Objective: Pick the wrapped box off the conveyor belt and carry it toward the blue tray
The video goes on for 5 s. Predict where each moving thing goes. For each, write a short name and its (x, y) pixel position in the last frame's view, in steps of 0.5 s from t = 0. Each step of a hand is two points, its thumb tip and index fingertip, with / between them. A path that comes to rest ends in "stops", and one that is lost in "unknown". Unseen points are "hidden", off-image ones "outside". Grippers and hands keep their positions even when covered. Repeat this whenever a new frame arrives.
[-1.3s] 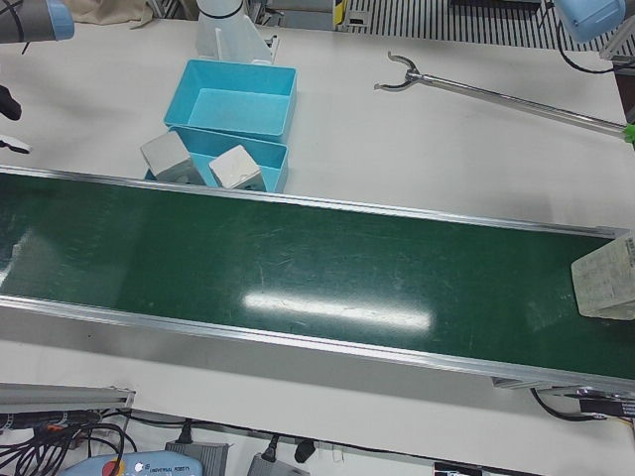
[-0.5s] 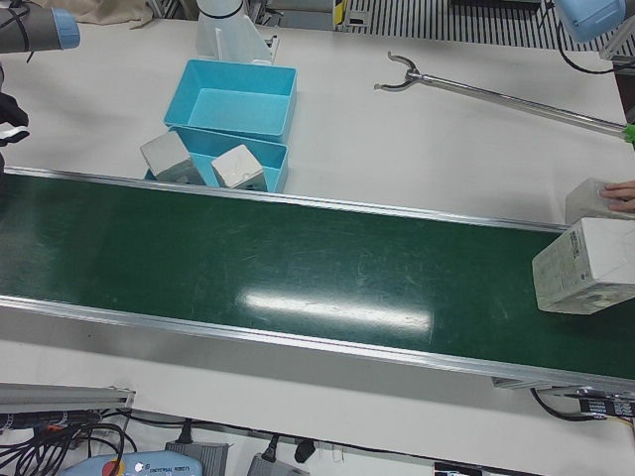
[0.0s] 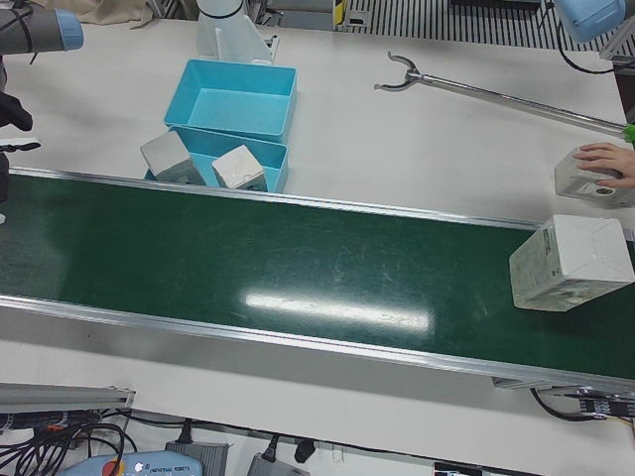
large wrapped white box: (569, 263) (540, 260) (512, 257) (484, 254) (458, 251) (432, 248) (405, 245) (378, 242) (351, 239) (326, 237) (302, 234)
small wrapped white box: (593, 178) (607, 182) (621, 185) (633, 188) (633, 188) (633, 188) (633, 188) (633, 188) (633, 188) (624, 198) (607, 215)
left robot hand: (40, 144)/(5, 218) (41, 142)/(7, 220) (42, 141)/(8, 221) (43, 139)/(11, 223) (43, 135)/(16, 229) (44, 130)/(22, 234) (45, 125)/(28, 240) (55, 134)/(31, 237) (66, 142)/(34, 234) (69, 143)/(37, 237) (67, 139)/(41, 243)
human hand on the right: (596, 183)/(576, 166) outside outside outside outside outside outside outside outside outside (602, 201)/(589, 208)

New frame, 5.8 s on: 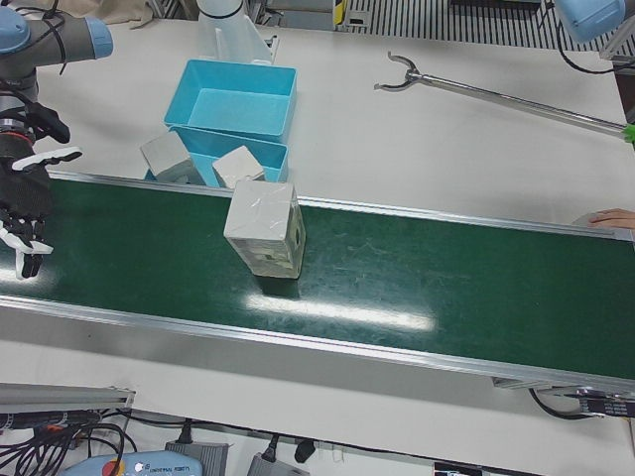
large wrapped white box: (266, 229) (243, 226) (221, 224) (198, 221) (176, 218) (154, 216) (132, 214) (110, 211) (99, 176) (88, 140) (114, 103)
small wrapped white box: (603, 230) (607, 229) (611, 227) (615, 227) (625, 232) (633, 237) stops
left robot hand: (81, 152)/(53, 249) (91, 148)/(65, 248) (100, 145)/(77, 248) (108, 143)/(88, 247) (111, 149)/(89, 252) (113, 155)/(89, 257) (115, 155)/(92, 254) (117, 156)/(94, 252) (102, 125)/(82, 204) (87, 95)/(69, 156) (114, 67)/(97, 112)
human hand on the right: (604, 212)/(589, 220) (613, 210)/(599, 219) (621, 208)/(609, 217) (628, 206)/(617, 216) outside outside outside outside outside outside outside

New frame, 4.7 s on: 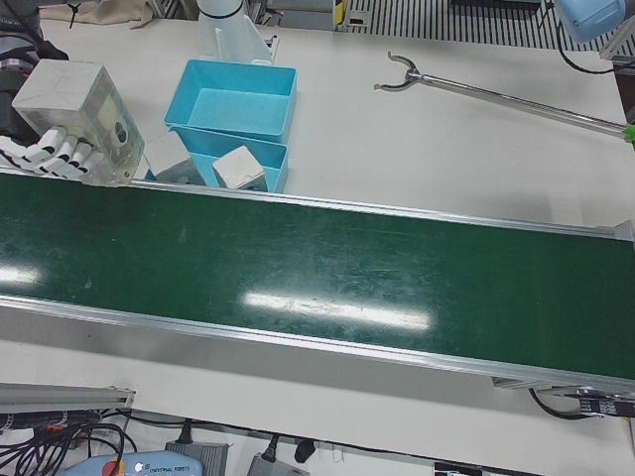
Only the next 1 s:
large wrapped white box: (82, 122) (144, 84) (149, 96)
left robot hand: (79, 79)/(62, 132) (147, 55)/(130, 93) (149, 72)/(145, 114)

